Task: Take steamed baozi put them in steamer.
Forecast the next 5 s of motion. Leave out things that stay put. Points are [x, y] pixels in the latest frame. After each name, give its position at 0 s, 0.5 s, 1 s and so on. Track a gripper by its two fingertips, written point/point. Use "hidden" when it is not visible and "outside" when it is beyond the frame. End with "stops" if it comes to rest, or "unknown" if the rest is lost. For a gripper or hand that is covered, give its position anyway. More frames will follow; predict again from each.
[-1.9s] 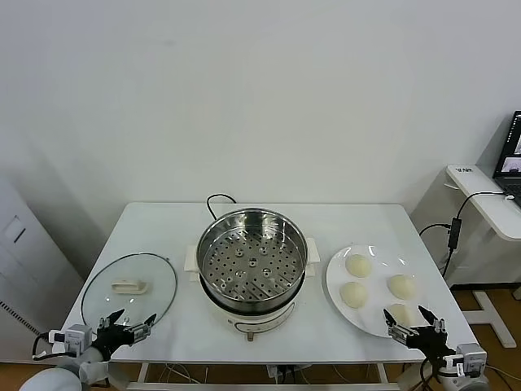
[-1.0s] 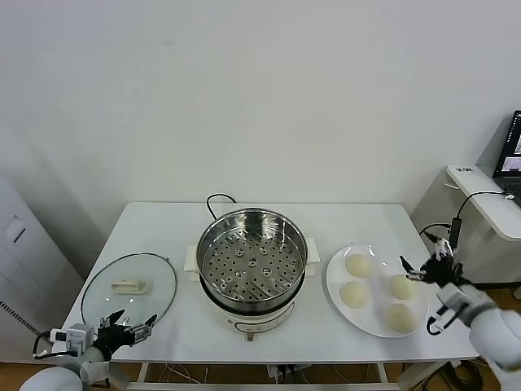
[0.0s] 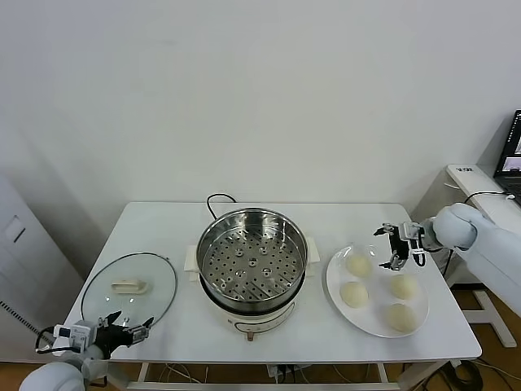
white baozi: [358, 266] [358, 266] [357, 266] [359, 260] [340, 219] [296, 207] [269, 217] [262, 227] [258, 233] [254, 237] [254, 237]
robot's right gripper: [374, 238]/[378, 266] [360, 247]/[365, 274] [357, 256]/[361, 274] [360, 251]/[363, 263] [330, 201]/[335, 213] [276, 196]/[287, 206] [257, 220]/[271, 224] [248, 231]/[261, 232] [241, 238]/[259, 238] [248, 225]/[278, 230] [307, 209]/[334, 229]

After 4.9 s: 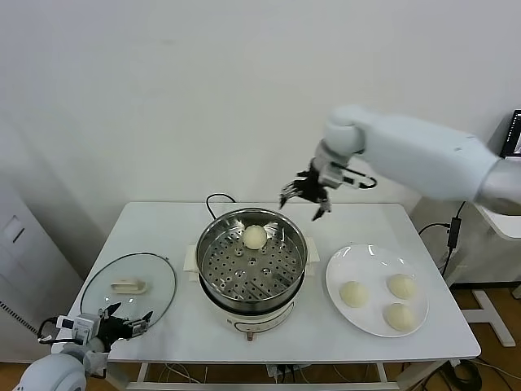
white baozi: [353, 294] [353, 294] [353, 294] [353, 294] [351, 288] [338, 259] [326, 229] [271, 222] [238, 244] [227, 260] [226, 263]
robot's right gripper: [294, 207]/[322, 224] [338, 231]/[355, 259] [346, 257]/[356, 286] [349, 277]/[358, 305] [351, 288]/[356, 306] [353, 263]/[357, 279] [319, 220]/[320, 236] [261, 218]/[260, 234] [234, 244]/[233, 260] [228, 250]/[227, 274] [263, 224]/[264, 253]

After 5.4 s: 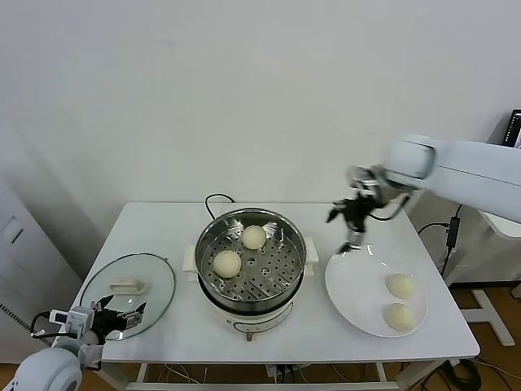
white baozi: [400, 317] [400, 317] [400, 317] [400, 317] [394, 302] [352, 253] [289, 239] [258, 261] [249, 282] [249, 286] [249, 286]
robot's right gripper: [340, 230]/[348, 260] [384, 269]/[398, 300] [393, 289]/[408, 320] [395, 304]/[406, 329] [394, 305]/[399, 319] [343, 231]/[349, 245] [270, 230]/[283, 242] [242, 268]/[259, 271] [235, 286]/[256, 285] [232, 275]/[265, 275] [303, 210]/[332, 229]

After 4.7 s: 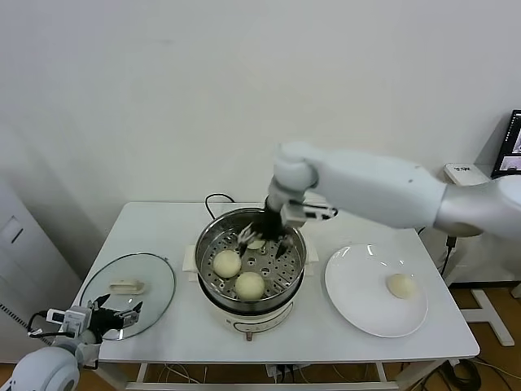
white baozi: [401, 286] [401, 286] [401, 286] [401, 286] [401, 286] [397, 276] [372, 257] [324, 243] [282, 236] [275, 252] [274, 257]
robot's right gripper: [244, 250]/[277, 256] [346, 210]/[371, 234] [384, 237]/[402, 264] [390, 259]/[405, 286] [392, 271]/[404, 294] [398, 278]/[404, 290] [365, 235]/[371, 247] [308, 212]/[310, 224] [279, 231]/[280, 243] [274, 247]/[274, 259] [272, 236]/[273, 262]

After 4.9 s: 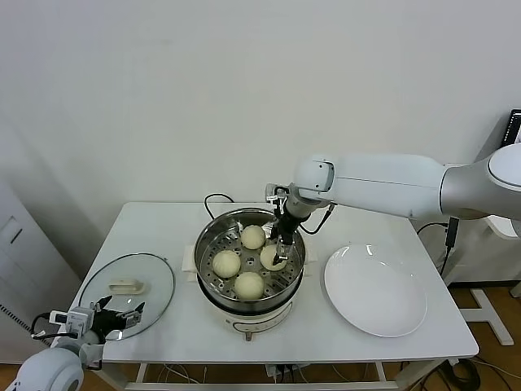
glass lid with white handle: [128, 296] [128, 296] [128, 296] [128, 296] [128, 296] [128, 296] [127, 292] [117, 279] [112, 255] [130, 240] [159, 232]
robot's left gripper: [113, 296]/[144, 302] [111, 293]/[142, 298] [107, 282]/[139, 288] [96, 266]/[123, 284] [109, 268]/[124, 290] [119, 265]/[127, 285] [126, 259]/[131, 276] [120, 254]/[122, 259] [116, 233]/[116, 234] [127, 210]/[128, 212] [158, 203]/[158, 204]
robot's right gripper: [272, 241]/[273, 265] [279, 202]/[275, 228] [314, 165]/[295, 185] [368, 190]/[340, 199] [402, 219]/[371, 222] [412, 234]/[381, 236] [419, 238]/[388, 239] [420, 237]/[389, 238] [422, 235]/[391, 236] stops

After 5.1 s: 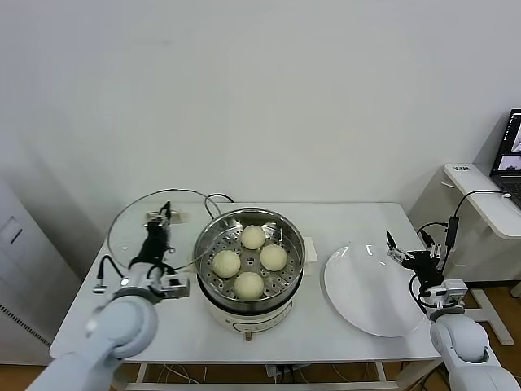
glass lid with white handle: [164, 231] [198, 236] [232, 242] [247, 249] [250, 254] stops
robot's left gripper: [165, 202]/[166, 204] [204, 206]/[205, 208] [234, 214]/[234, 215] [250, 220]/[250, 222] [256, 226]/[256, 228] [252, 227]/[253, 230] [233, 226]/[241, 246] [197, 192]/[228, 215] [136, 217]/[167, 223] [119, 241]/[150, 244] [119, 249]/[149, 251]
robot's right gripper: [421, 231]/[389, 233] [422, 233]/[390, 234] [421, 235]/[390, 237] [421, 238]/[390, 239] [421, 240]/[390, 241] [423, 241]/[392, 242] [420, 241]/[389, 242] [415, 241]/[384, 242] [412, 242]/[381, 243] [408, 247]/[378, 248] [406, 250]/[376, 252]

